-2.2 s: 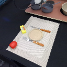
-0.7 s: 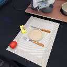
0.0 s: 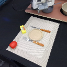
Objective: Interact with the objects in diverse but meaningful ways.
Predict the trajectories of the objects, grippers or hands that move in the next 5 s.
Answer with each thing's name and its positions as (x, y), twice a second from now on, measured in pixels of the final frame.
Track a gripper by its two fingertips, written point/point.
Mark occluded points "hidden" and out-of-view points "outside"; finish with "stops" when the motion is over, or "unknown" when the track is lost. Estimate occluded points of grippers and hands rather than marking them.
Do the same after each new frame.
gray frying pan: (48, 8) (49, 9) (50, 9) (52, 7) (54, 4) hidden (50, 1) (47, 3) (44, 8) (40, 11) (35, 13)
brown sausage: (45, 8) (46, 9) (46, 9) (50, 7) (54, 3) hidden (49, 0) (46, 3) (43, 7) (40, 10) (36, 13)
gripper: (42, 11)/(44, 10) (42, 11)/(44, 10) (42, 11)/(44, 11) (44, 8)/(47, 7) outside outside outside (38, 3)/(41, 2) (36, 7)/(39, 7) (31, 9)/(34, 9) (27, 12)/(30, 12)

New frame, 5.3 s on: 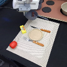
gray frying pan: (32, 15) (29, 17) (26, 18) (23, 20) (23, 20) stops
brown sausage: (33, 15) (30, 16) (27, 17) (25, 19) (24, 19) (24, 19) (24, 19) (24, 19) (24, 19) hidden hidden
gripper: (24, 14)/(27, 13) (20, 13)/(23, 13) (17, 15)/(20, 14) (16, 20)/(18, 19) (15, 20)/(17, 19) (13, 14)/(16, 13) (14, 15)/(17, 14) (19, 17)/(22, 17) (22, 18)/(25, 17) (24, 24)/(27, 23) (22, 25)/(26, 25)

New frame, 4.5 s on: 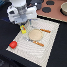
yellow butter box: (23, 29) (23, 29) (23, 29) (23, 29) (23, 30) (24, 29) (25, 24) (21, 29) (13, 33) (10, 33) (14, 29)
gripper: (24, 24)/(27, 23) (22, 25)/(26, 25) (22, 27)/(25, 26) (21, 28)/(24, 27) (22, 28)/(24, 28) (22, 27)/(25, 27) (23, 23)/(26, 22) (19, 27)/(23, 27) (11, 32)/(15, 31) (8, 31)/(12, 31) (12, 27)/(16, 26)

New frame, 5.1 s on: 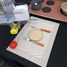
yellow butter box: (15, 29) (22, 32) (27, 37) (28, 42) (25, 46) (24, 49) stops
gripper: (13, 26)/(17, 26) (20, 29)/(24, 29) (25, 35)/(29, 34) (27, 41)/(31, 41) (23, 45)/(27, 45) (22, 46)/(26, 46) (22, 45)/(26, 45) (18, 39)/(22, 40) (15, 36)/(18, 38) (14, 40)/(18, 41) (13, 42)/(17, 44)

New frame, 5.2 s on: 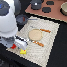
red toy tomato: (13, 45) (14, 45) (14, 46) (15, 46) (20, 43) (26, 38) (31, 34) hidden hidden (45, 8) (40, 3)
gripper: (13, 43)/(16, 45) (13, 45)/(16, 47) (14, 46)/(16, 47) (14, 46)/(17, 48) (18, 44)/(22, 45) (24, 38)/(28, 37) (31, 34)/(34, 33) (39, 27)/(42, 25) (44, 17)/(46, 15) (45, 8)/(47, 7) (41, 3)/(43, 2)

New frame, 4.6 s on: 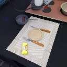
red toy tomato: (44, 6) (39, 2) hidden hidden (37, 0) (35, 3) (35, 3) stops
small white item: hidden (36, 4) (36, 4) (36, 4) (36, 4) hidden (38, 4) stops
gripper: (45, 7)/(47, 6) (40, 2)/(42, 1) outside outside outside (37, 0)/outside outside outside outside outside outside

